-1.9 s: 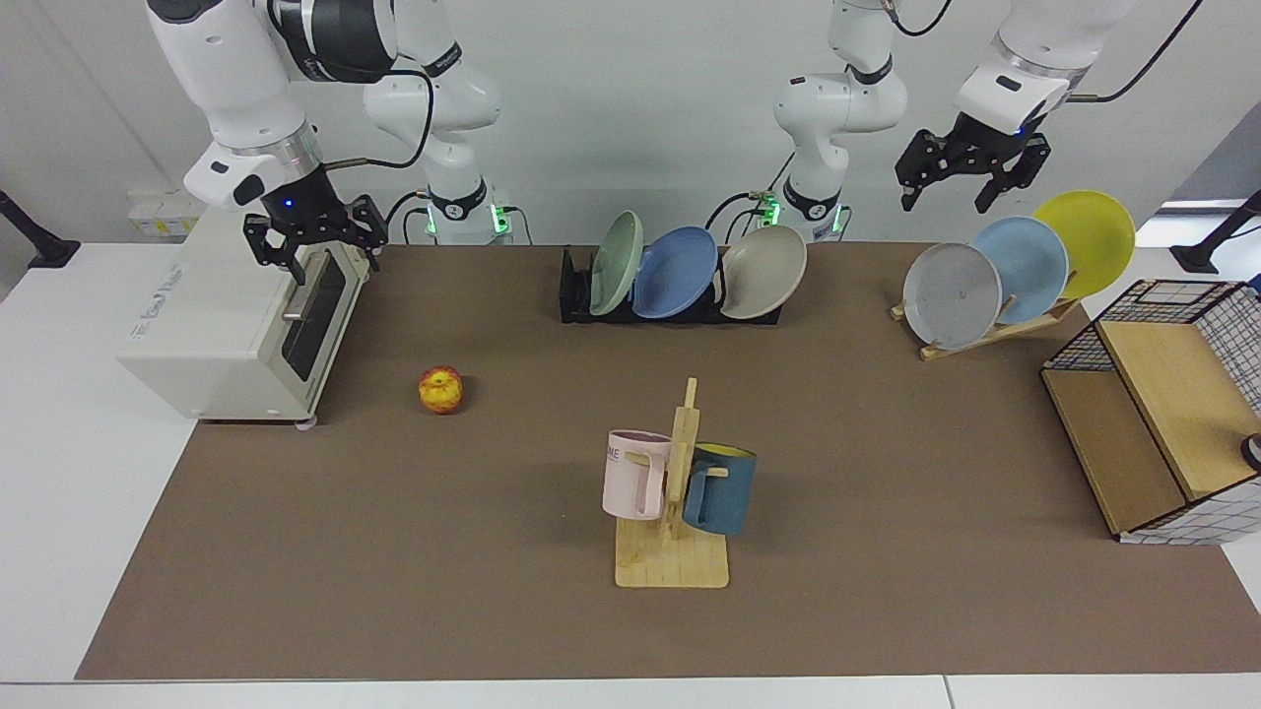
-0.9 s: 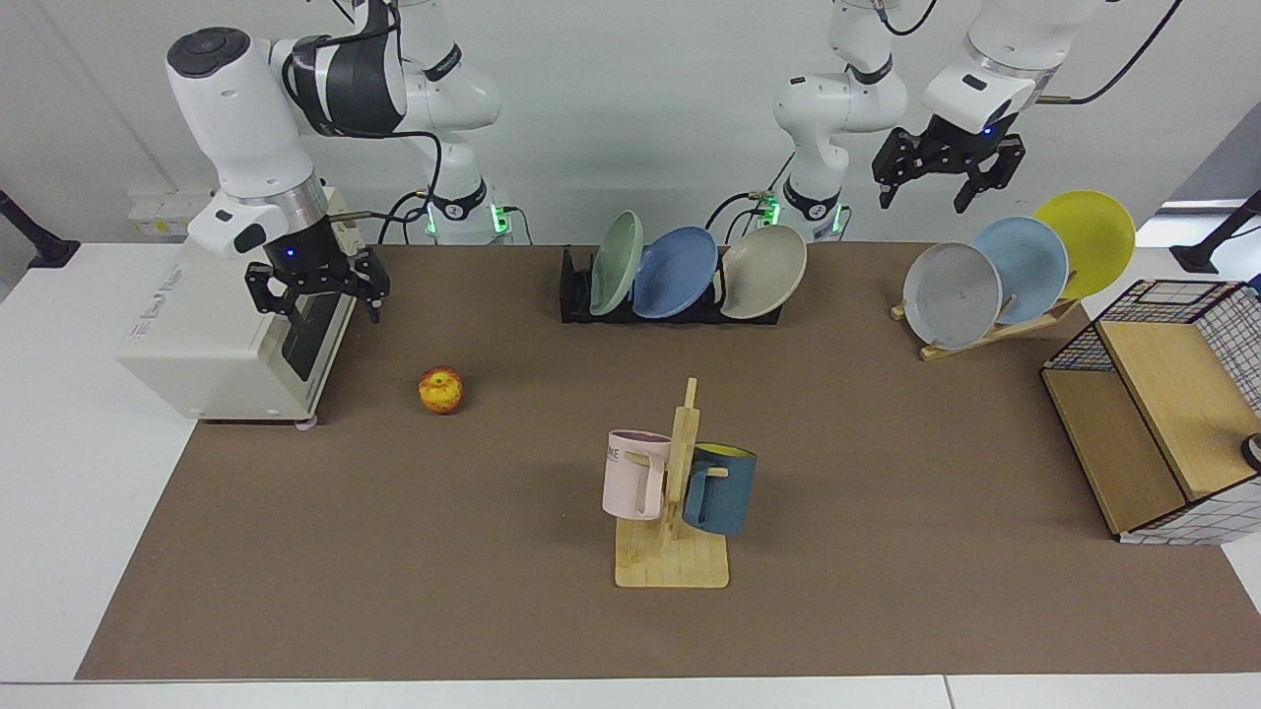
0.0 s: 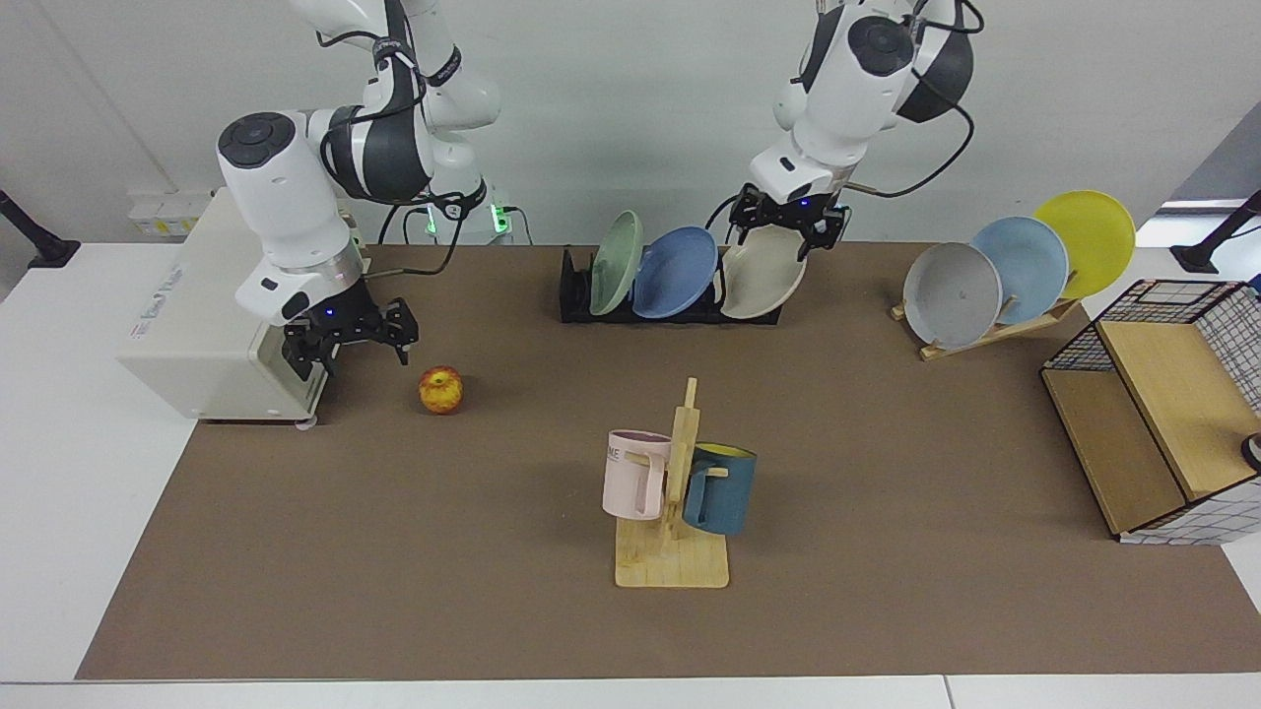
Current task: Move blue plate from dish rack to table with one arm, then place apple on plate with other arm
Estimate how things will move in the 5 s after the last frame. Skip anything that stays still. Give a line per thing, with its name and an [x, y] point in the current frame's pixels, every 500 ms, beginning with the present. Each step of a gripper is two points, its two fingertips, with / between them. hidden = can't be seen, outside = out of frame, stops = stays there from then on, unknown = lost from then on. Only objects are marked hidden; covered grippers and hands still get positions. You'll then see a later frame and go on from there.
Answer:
blue plate: [674, 272] [674, 272] [674, 272] [677, 267] [701, 269] [737, 297] [756, 334] [741, 377] [710, 389] [683, 393] [674, 397]
red-yellow apple: [441, 390] [441, 390] [441, 390] [441, 390] [441, 391] [436, 395] [426, 402] [393, 399] [379, 382] [366, 366] [363, 362]
robot's left gripper: [741, 243]/[796, 258] [703, 268]/[751, 283] [683, 264]/[722, 277] [692, 263]/[699, 265] [729, 256]/[736, 257] [778, 293]/[786, 294] [785, 333]/[790, 336] [776, 380]/[781, 382] [727, 385]/[732, 388] [724, 394]/[731, 398] [723, 392]/[748, 404]
robot's right gripper: [337, 374]/[403, 363] [387, 378]/[446, 363] [403, 380]/[457, 367] [413, 384]/[464, 370] [414, 396]/[465, 382] [422, 401]/[461, 392] [410, 411]/[452, 401] [378, 410]/[423, 402] [359, 393]/[405, 385] [348, 371]/[394, 362] [343, 369]/[389, 360]

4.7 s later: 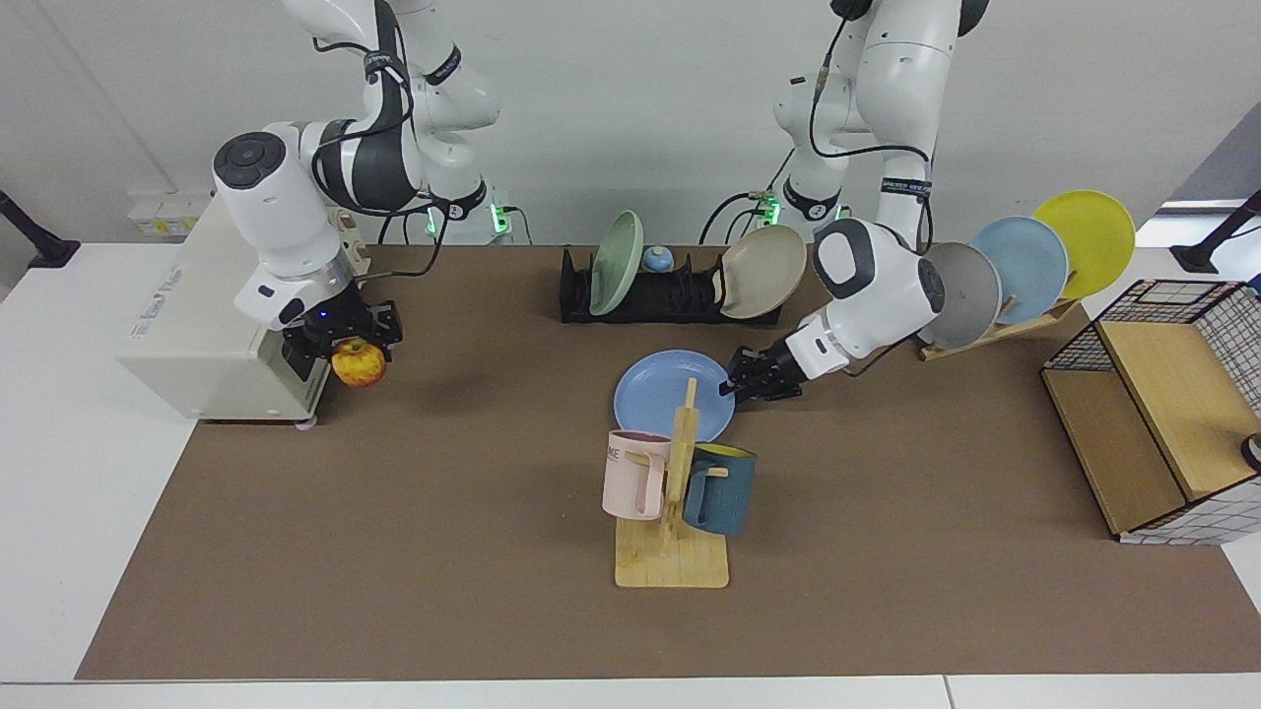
red-yellow apple: [359, 360] [371, 363] [510, 370] [626, 368] [675, 370] [674, 382] [672, 392] stops
robot's left gripper: [720, 393]/[733, 400] [732, 395]/[767, 409] [758, 361]/[817, 376] [797, 310]/[862, 321] [831, 287]/[901, 294] [851, 245]/[921, 250] [858, 244]/[927, 249] [862, 222]/[933, 226] stops
robot's right gripper: [342, 369]/[388, 360] [351, 369]/[396, 360] [499, 377]/[542, 373] [610, 371]/[649, 370] [659, 374]/[697, 374] [658, 385]/[696, 385] [658, 395]/[696, 394] [654, 398]/[699, 397] [639, 400]/[693, 399] [565, 379]/[622, 381] [451, 333]/[511, 331]

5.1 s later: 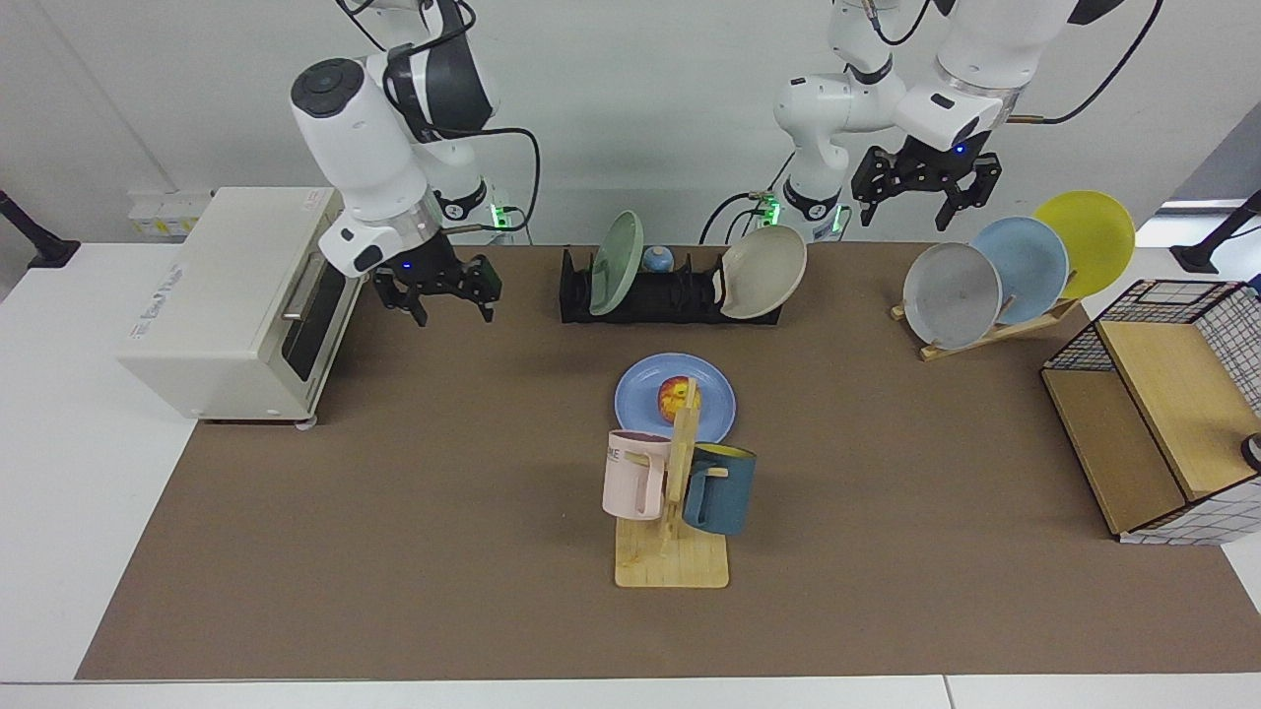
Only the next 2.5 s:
robot's right gripper: [426, 323]/[487, 318] [323, 285]/[385, 279] [286, 282]/[354, 279] stops

